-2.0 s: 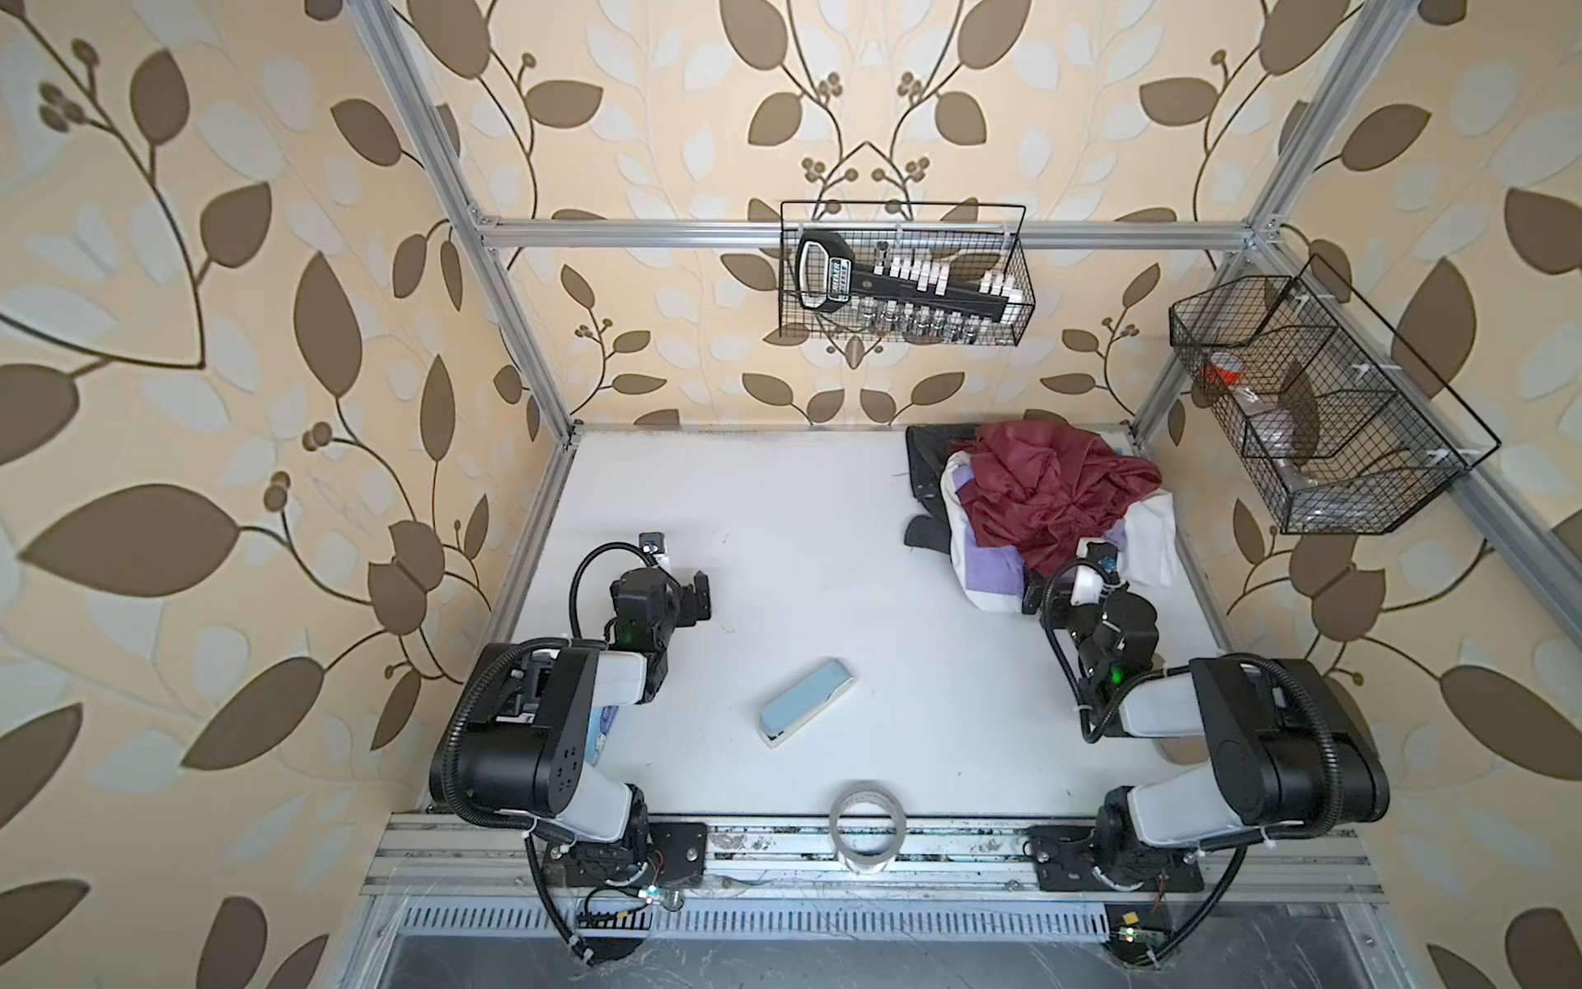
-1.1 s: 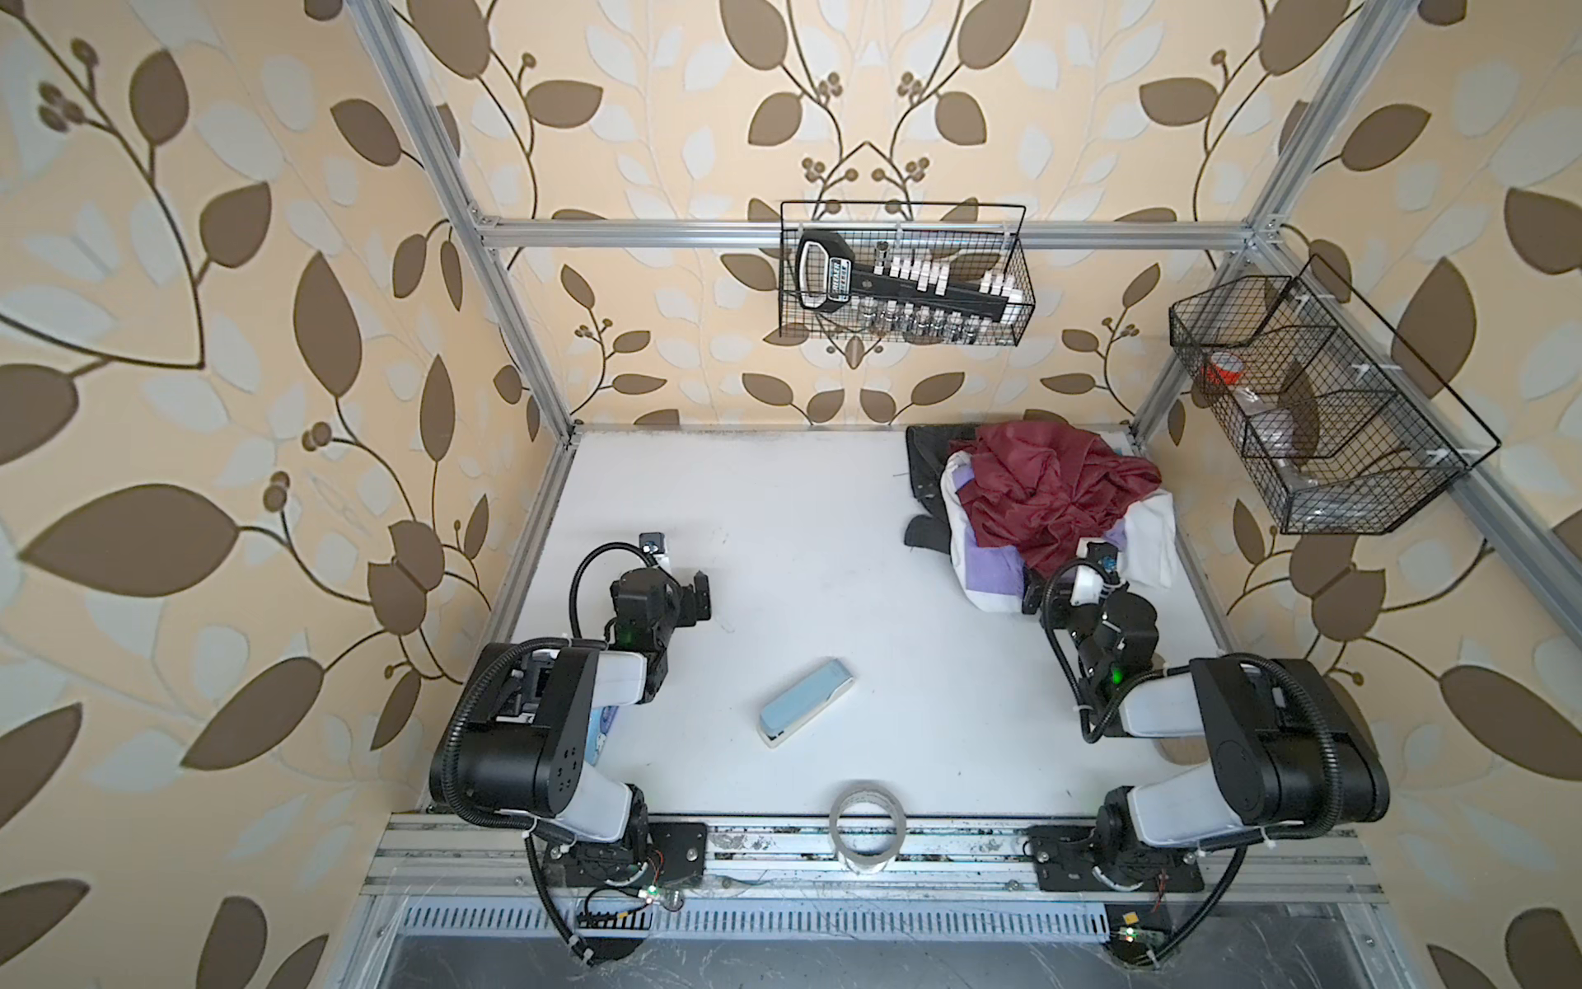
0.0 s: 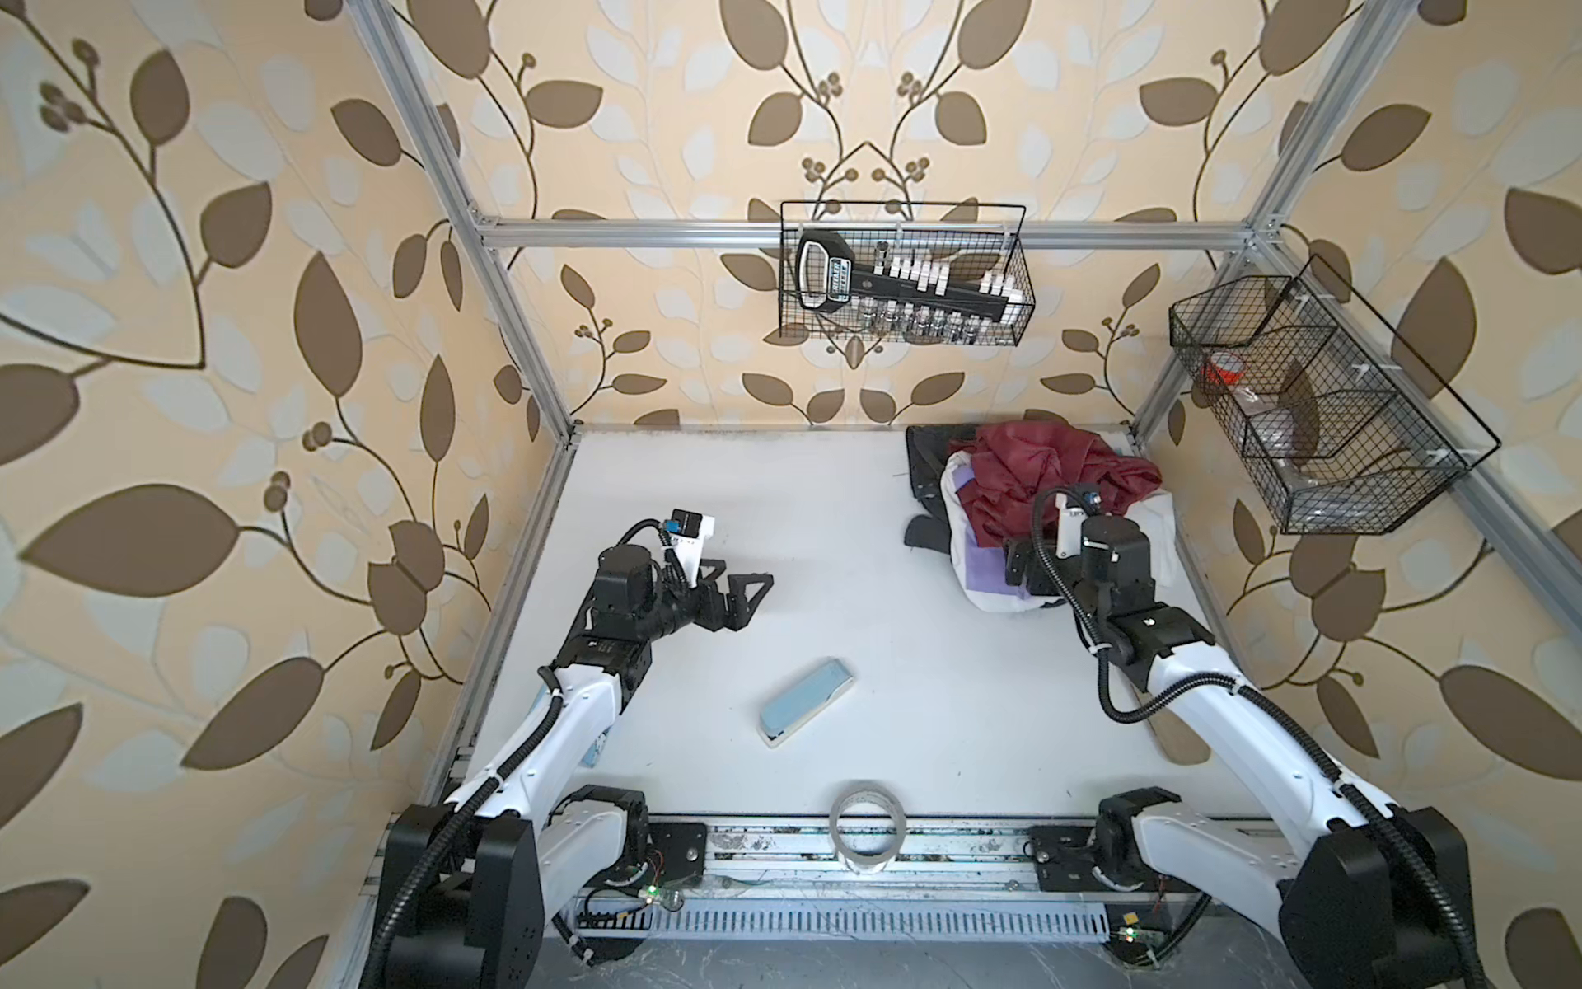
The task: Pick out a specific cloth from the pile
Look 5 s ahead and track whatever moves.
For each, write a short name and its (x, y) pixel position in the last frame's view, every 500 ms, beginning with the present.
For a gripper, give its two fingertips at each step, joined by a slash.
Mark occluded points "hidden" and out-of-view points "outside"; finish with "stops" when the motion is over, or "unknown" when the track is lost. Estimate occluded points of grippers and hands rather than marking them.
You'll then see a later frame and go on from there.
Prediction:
purple cloth: (1021, 532) (1021, 532) (1021, 532) (1021, 531) (1024, 523) (1031, 509) (1036, 504) (1038, 497) (1034, 494) (1023, 484) (974, 471)
maroon cloth: (1048, 487) (1048, 487) (1048, 487) (1048, 487) (1051, 478) (1055, 457) (1056, 448) (1053, 450) (1054, 461) (1056, 474) (1053, 486)
left gripper: (724, 564)/(771, 579) (753, 571)/(791, 594) (761, 576)/(796, 601) stops
right gripper: (1011, 544)/(1065, 541) (988, 565)/(1033, 555) (992, 564)/(1027, 554) (1002, 565)/(1016, 560) (1013, 547)/(1025, 542) (1038, 509)/(1051, 504) (1051, 485)/(1063, 480) (1058, 455)/(1070, 450) (1069, 427)/(1082, 422) (1070, 399)/(1083, 394) (1013, 377)/(1025, 371)

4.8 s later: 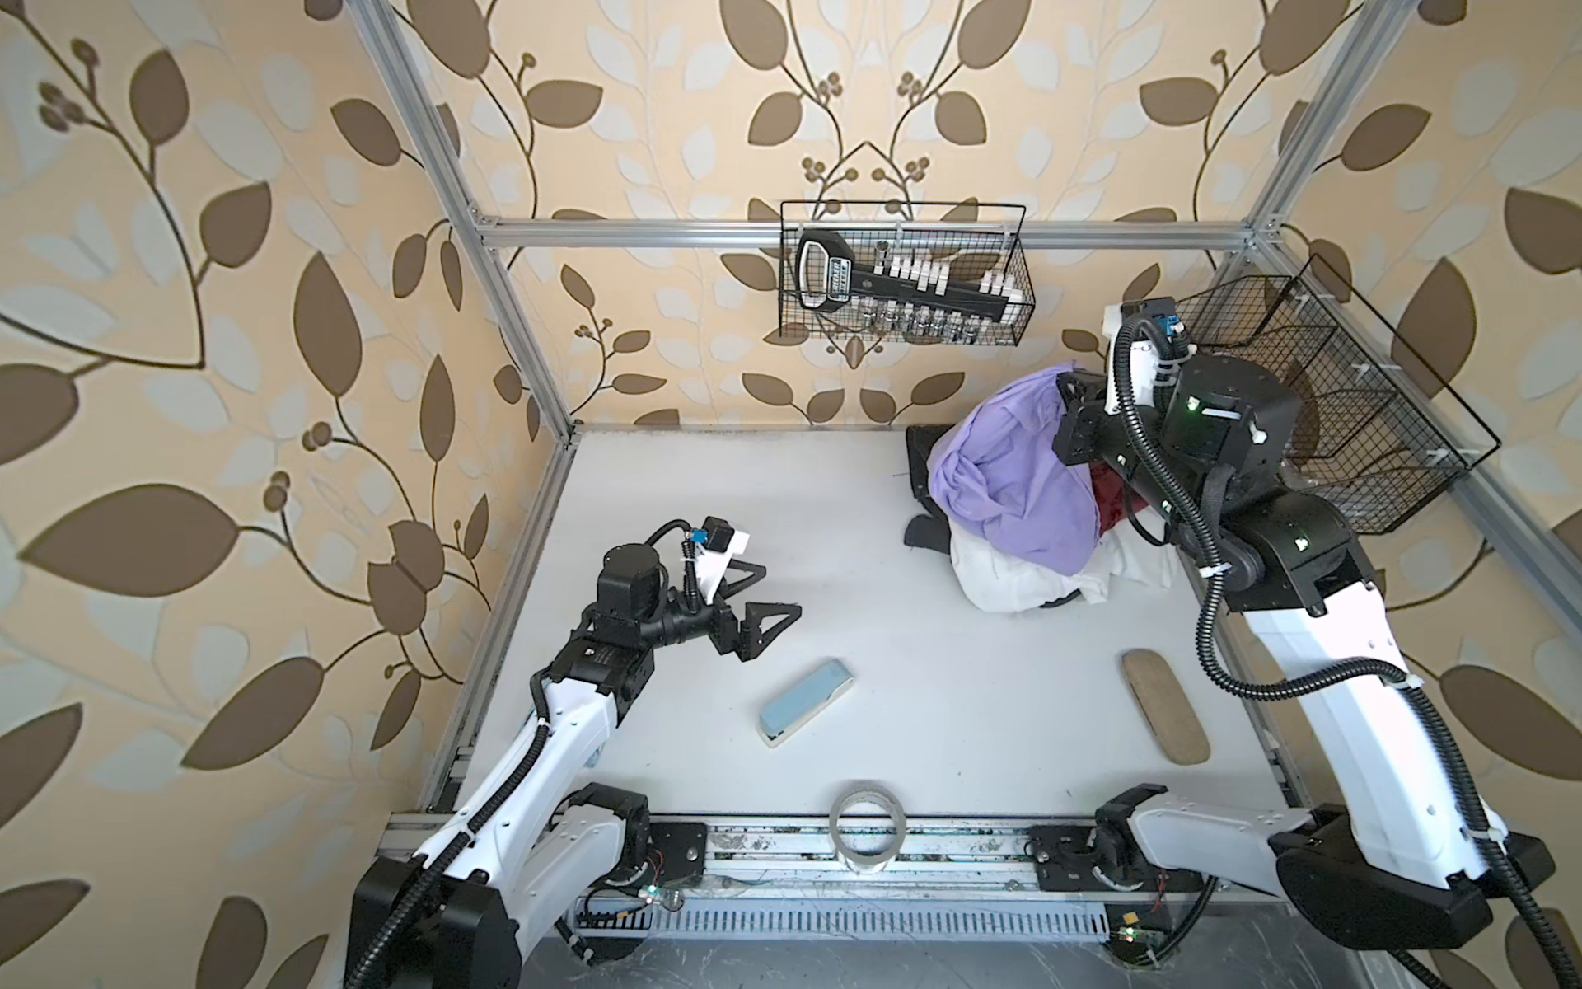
purple cloth: (1016, 472) (906, 474) (775, 497) (744, 544) (736, 545) (697, 539) (667, 532) stops
left gripper: (766, 571)/(801, 608) (764, 571)/(802, 611) (755, 569)/(796, 611) (749, 569)/(794, 608) (749, 569)/(794, 608) (749, 569)/(794, 608) (751, 569)/(796, 608) (754, 569)/(798, 611) (756, 569)/(800, 615) (723, 567)/(775, 588) (630, 576)/(698, 577)
right gripper: (1063, 381)/(1075, 376) (934, 381)/(946, 374) (797, 422)/(808, 414) (761, 494)/(771, 487) (770, 540)/(776, 527) (737, 544)/(739, 532) (717, 537)/(724, 514) (724, 551)/(729, 519) (815, 578)/(842, 556) (975, 572)/(1023, 560) (1033, 577)/(1092, 575)

